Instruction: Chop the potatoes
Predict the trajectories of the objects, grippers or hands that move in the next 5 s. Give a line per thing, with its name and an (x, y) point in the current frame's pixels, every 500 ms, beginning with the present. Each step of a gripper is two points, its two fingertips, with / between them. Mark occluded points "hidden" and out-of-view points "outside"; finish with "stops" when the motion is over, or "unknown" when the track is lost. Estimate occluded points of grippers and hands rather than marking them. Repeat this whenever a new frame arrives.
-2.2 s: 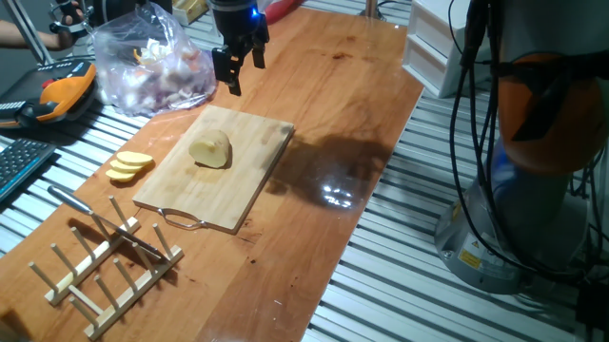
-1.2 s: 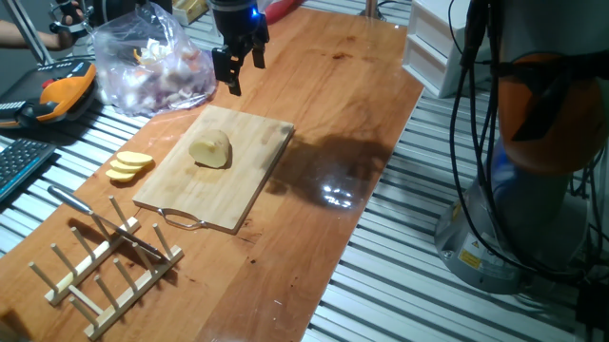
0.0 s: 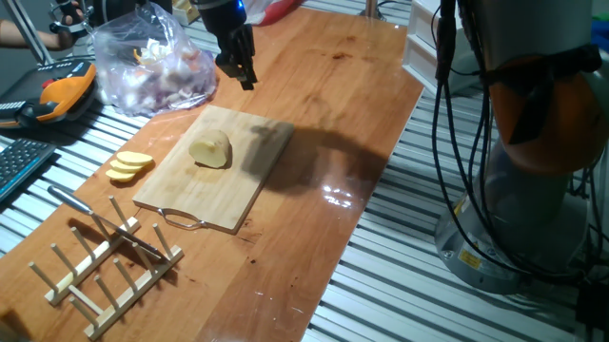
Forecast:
black robot gripper: (247, 89)/(253, 81) (248, 87)/(253, 83) (248, 87)/(253, 83) (248, 87)/(253, 84) (229, 87)/(234, 84) (218, 104)/(223, 100) (209, 130)/(213, 126) (192, 152)/(197, 148) (179, 164)/(184, 160) (172, 169)/(177, 164) (183, 154)/(188, 149)

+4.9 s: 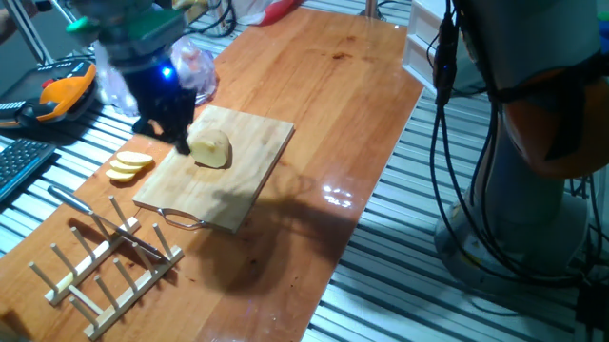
black robot gripper: (183, 155)/(187, 150) (187, 152)/(191, 147) (182, 153)/(187, 148) (168, 159)/(173, 154) (135, 183)/(141, 178) (108, 219)/(119, 209) (99, 236)/(112, 218) (105, 235)/(118, 218) (112, 235)/(124, 221) (120, 234)/(126, 227) (121, 231)/(125, 227)

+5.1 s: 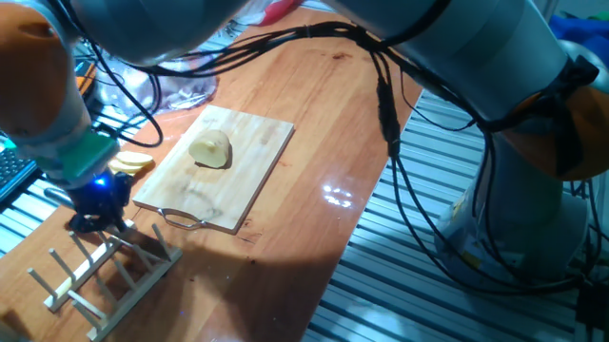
steel cleaver: (112, 227) (111, 219) (125, 183) (137, 153) (144, 151) (147, 152) (147, 150) (147, 133) (154, 102) (168, 91) (178, 92)
black robot gripper: (121, 231)/(125, 227) (117, 219)/(121, 216) (131, 183)/(135, 179) (142, 153)/(146, 149) (149, 149)/(153, 146) (150, 149)/(154, 145) (150, 147)/(154, 143) (151, 131)/(154, 127) (159, 99)/(162, 95) (174, 89)/(176, 85) (186, 89)/(187, 85)

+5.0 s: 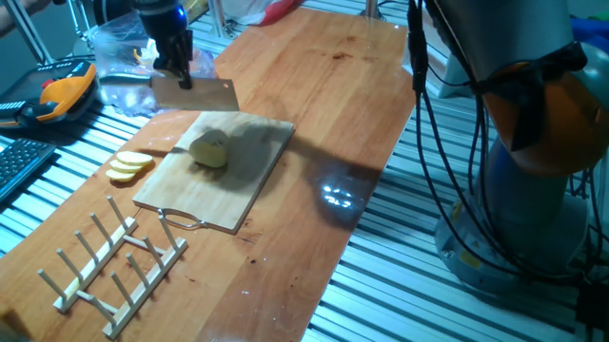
steel cleaver: (178, 92) (182, 101) (187, 109) (192, 116) (195, 121) (197, 121) (196, 122) (195, 123) (193, 125) (190, 129) (189, 132)
black robot gripper: (186, 89)/(187, 85) (189, 98)/(191, 94) (195, 107)/(197, 103) (200, 115)/(202, 111) (205, 121)/(207, 117) (207, 120)/(209, 116) (206, 121)/(208, 117) (205, 123)/(207, 120) (202, 125)/(204, 121) (199, 130)/(201, 126) (199, 134)/(201, 130)

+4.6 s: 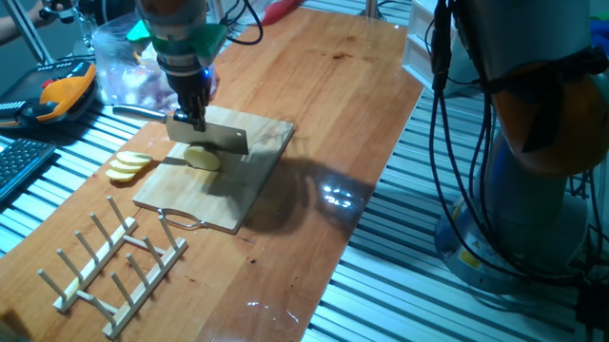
steel cleaver: (189, 130) (189, 133) (187, 138) (186, 142) (184, 146) (183, 149) (182, 150) (181, 151) (171, 143) (159, 142) (148, 142)
potato slice: (202, 158) (201, 158) (200, 160) (199, 161) (198, 162) (198, 162) (197, 161) (195, 170) (193, 179) stops
black robot gripper: (199, 131)/(201, 127) (199, 135)/(201, 131) (198, 140)/(199, 137) (196, 144)/(198, 141) (193, 147)/(196, 144) (191, 149)/(194, 145) (189, 149)/(192, 146) (189, 150)/(192, 147) (177, 143)/(180, 139) (163, 141)/(166, 138) (152, 141)/(155, 138)

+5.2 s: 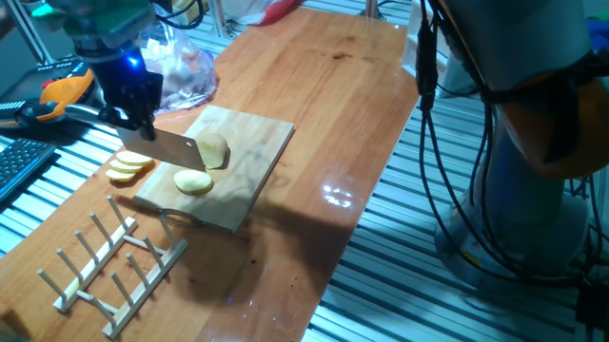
steel cleaver: (145, 141) (143, 141) (121, 150) (105, 176) (96, 194) (98, 199) (106, 207) (111, 214) (115, 216) (114, 214) (122, 219)
black robot gripper: (147, 141)/(151, 137) (147, 141)/(151, 137) (126, 149)/(129, 145) (108, 177)/(111, 173) (98, 196)/(102, 192) (101, 201)/(105, 197) (113, 211)/(117, 207) (122, 219)/(126, 216) (125, 221)/(128, 218) (122, 220)/(127, 216) (121, 226)/(130, 211)

